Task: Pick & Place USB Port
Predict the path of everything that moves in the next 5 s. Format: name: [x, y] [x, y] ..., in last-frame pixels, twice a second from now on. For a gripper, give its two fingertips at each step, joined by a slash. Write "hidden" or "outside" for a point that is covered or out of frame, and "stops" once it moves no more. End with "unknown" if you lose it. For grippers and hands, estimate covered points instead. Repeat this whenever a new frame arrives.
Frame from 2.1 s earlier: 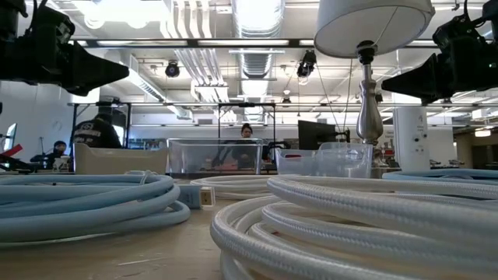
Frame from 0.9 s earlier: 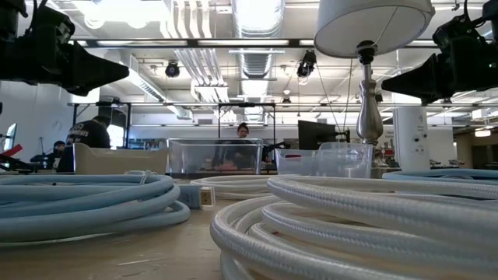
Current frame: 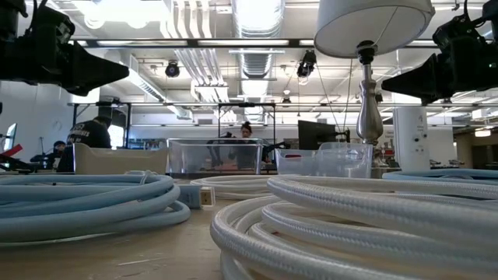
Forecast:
robot's left gripper: [127, 81]/[126, 78] [127, 79]/[127, 74] [128, 79]/[127, 75] [126, 75]/[124, 69] [126, 74]/[124, 69] [127, 75]/[123, 68] [128, 70]/[124, 60] [135, 46]/[131, 33] [140, 66]/[137, 58] [103, 119]/[103, 115] [68, 164]/[69, 168]
robot's right gripper: [383, 86]/[382, 88] [383, 86]/[382, 88] [383, 86]/[382, 88] [383, 87]/[382, 87] [382, 80]/[381, 82] [384, 42]/[383, 47] [388, 27]/[387, 32] [380, 9]/[378, 22] [349, 43]/[349, 51] [341, 53]/[342, 61] [341, 52]/[342, 59]

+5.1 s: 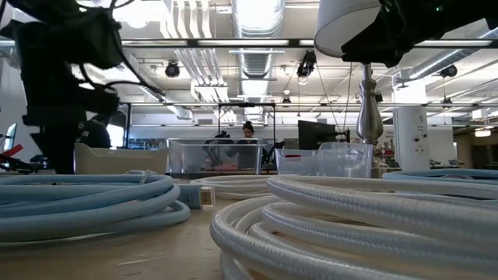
gray USB hub: hidden hidden [105, 155] [114, 140] [128, 114] [129, 139] hidden hidden hidden hidden hidden
robot's left gripper: [63, 171]/[65, 175] [56, 183]/[56, 186] [94, 170]/[95, 170] [144, 109]/[146, 109] [138, 112]/[139, 113] [131, 139]/[132, 140] [127, 156]/[129, 157] [118, 162]/[121, 164] [121, 157]/[126, 161] [156, 109]/[160, 108] [180, 87]/[182, 81]
robot's right gripper: [341, 52]/[342, 59] [341, 52]/[342, 60] [341, 52]/[342, 59] [341, 52]/[342, 59] [341, 52]/[342, 59] [341, 53]/[342, 59] [341, 53]/[342, 59] [341, 53]/[342, 59] [341, 53]/[342, 59] [340, 56]/[341, 62] [336, 68]/[337, 73]

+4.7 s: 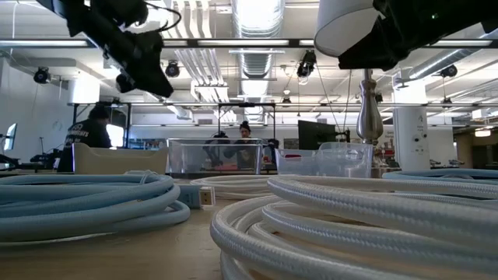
bundled gray USB cable: hidden hidden hidden hidden hidden hidden hidden [342, 120] [293, 68] [291, 70] [289, 71]
robot's left gripper: [168, 93]/[171, 89] [190, 76]/[190, 70] [191, 80]/[190, 73] [190, 82]/[189, 75] [190, 82]/[189, 75] [191, 82]/[189, 75] [191, 82]/[189, 75] [193, 77]/[192, 70] [210, 76]/[210, 68] [251, 84]/[252, 76] [281, 79]/[283, 72]
robot's right gripper: [338, 63]/[339, 68] [336, 68]/[337, 73] [336, 66]/[337, 78] [368, 115]/[364, 124] [434, 176]/[430, 177] [446, 201]/[442, 197] [428, 177]/[428, 177] [342, 115]/[342, 115] [296, 75]/[296, 75] [289, 80]/[289, 80] [290, 79]/[290, 79]

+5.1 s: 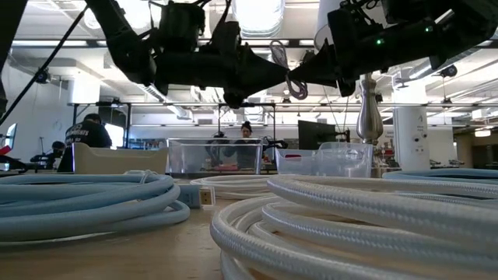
bundled gray USB cable: [289, 71] [289, 72] [288, 74] [289, 77] [286, 86] [263, 106] [183, 103] [127, 121] [115, 140] hidden hidden
robot's left gripper: [282, 77]/[284, 71] [281, 81]/[283, 74] [279, 75]/[282, 63] [279, 71]/[281, 64] [279, 76]/[280, 73] [262, 100]/[264, 97] [175, 86]/[177, 86] [129, 109]/[132, 109] [116, 143]/[119, 145] [114, 163]/[117, 165] [122, 155]/[127, 158]
robot's right gripper: [290, 79]/[290, 79] [290, 80]/[290, 80] [290, 81]/[290, 81] [290, 83]/[290, 83] [289, 82]/[291, 85] [290, 87]/[294, 93] stops

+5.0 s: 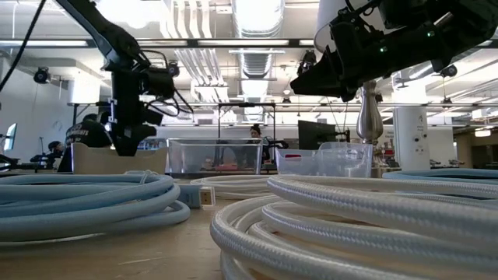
robot's left gripper: [122, 155]/[127, 158] [151, 117]/[157, 117] [189, 85]/[191, 81] [195, 76]/[197, 71] [193, 86]/[194, 81] [193, 90]/[194, 84] [193, 90]/[193, 85] [193, 90]/[193, 85] [192, 91]/[193, 85] [189, 97]/[190, 91] [188, 99]/[189, 94]
robot's right gripper: [291, 88]/[293, 92] [291, 88]/[293, 92] [291, 88]/[293, 92] [291, 88]/[293, 92] [291, 88]/[293, 92] [291, 88]/[293, 91] [290, 85]/[292, 90] [333, 19]/[323, 34] [418, 20]/[396, 40] outside outside

